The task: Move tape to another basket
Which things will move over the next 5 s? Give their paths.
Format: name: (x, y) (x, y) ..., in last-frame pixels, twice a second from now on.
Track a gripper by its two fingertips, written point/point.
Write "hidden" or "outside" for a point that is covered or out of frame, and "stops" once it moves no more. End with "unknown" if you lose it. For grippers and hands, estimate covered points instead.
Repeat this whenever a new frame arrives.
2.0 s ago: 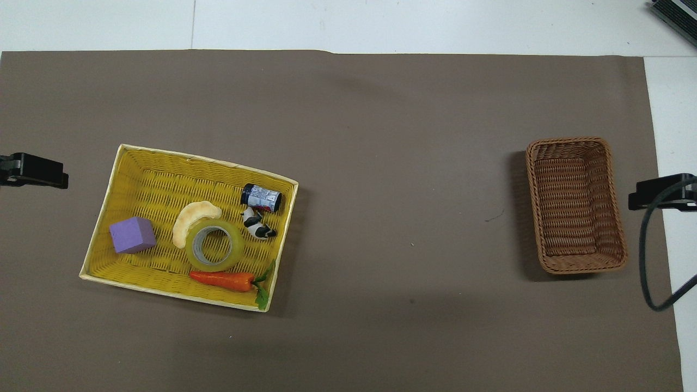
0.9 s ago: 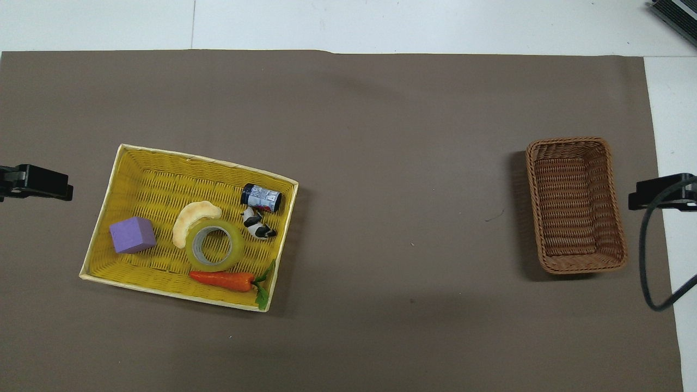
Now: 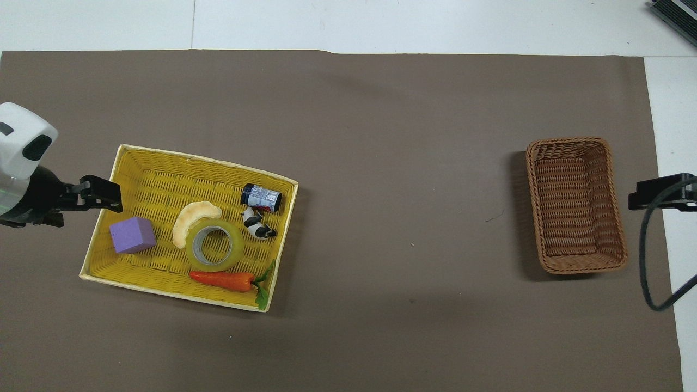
yellow tape roll: (215, 245) (215, 245) (215, 245) (215, 245) (224, 242) (227, 221) (328, 209) (391, 213) (398, 196) (406, 189) (416, 186)
robot's left gripper: (114, 205)/(57, 218) (160, 215)/(113, 237) (196, 235)/(157, 255) (214, 256)/(199, 262) (198, 231)/(187, 235) (226, 230)/(215, 234) (314, 218)/(304, 223) (377, 217)/(367, 222) (380, 204)/(371, 209) (395, 196)/(384, 202) (370, 170)/(332, 195)
robot's right gripper: outside/(635, 202) outside/(635, 202) outside/(635, 203) (692, 222)/(624, 218) (672, 215)/(608, 211) (594, 188)/(538, 188) (460, 188)/(416, 188) (424, 199)/(384, 194) (436, 197)/(400, 200) (419, 197)/(407, 197) (421, 192)/(421, 192)

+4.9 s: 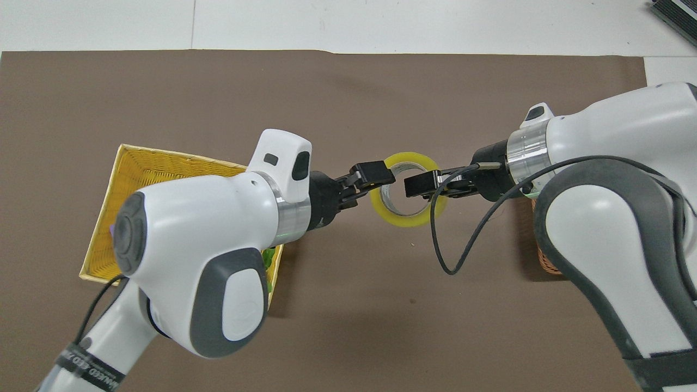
yellow tape roll: (408, 189) (457, 171) (526, 159) (555, 170) (573, 188) (573, 203) (573, 203) (578, 197) stops
robot's left gripper: (386, 175)/(353, 197) (291, 161)/(252, 185) (177, 151)/(132, 167) (102, 169)/(44, 173) (64, 193)/outside stops
robot's right gripper: (418, 193)/(418, 193) (470, 175)/(470, 175) (559, 169)/(559, 169) (563, 185)/(563, 185) (578, 200)/(578, 200) (575, 207)/(574, 207) (587, 207)/(569, 205) (610, 178)/(580, 182) (611, 147)/(569, 149) (587, 159)/(542, 148) (650, 185)/(596, 168)

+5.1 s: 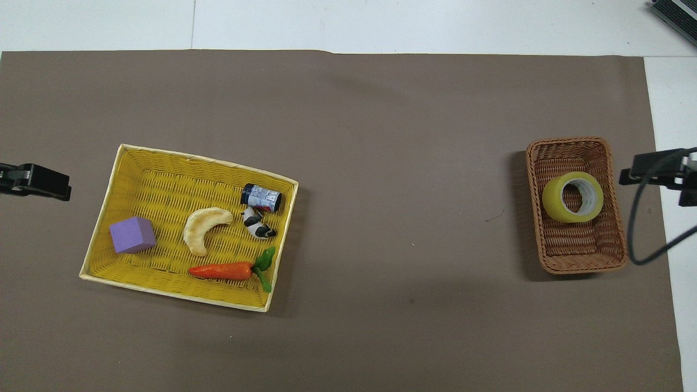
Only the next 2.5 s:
robot's right gripper: (677, 196)/(621, 177) outside/(658, 200) outside/(646, 213) outside/(641, 221) outside/(642, 221) outside/(647, 223)

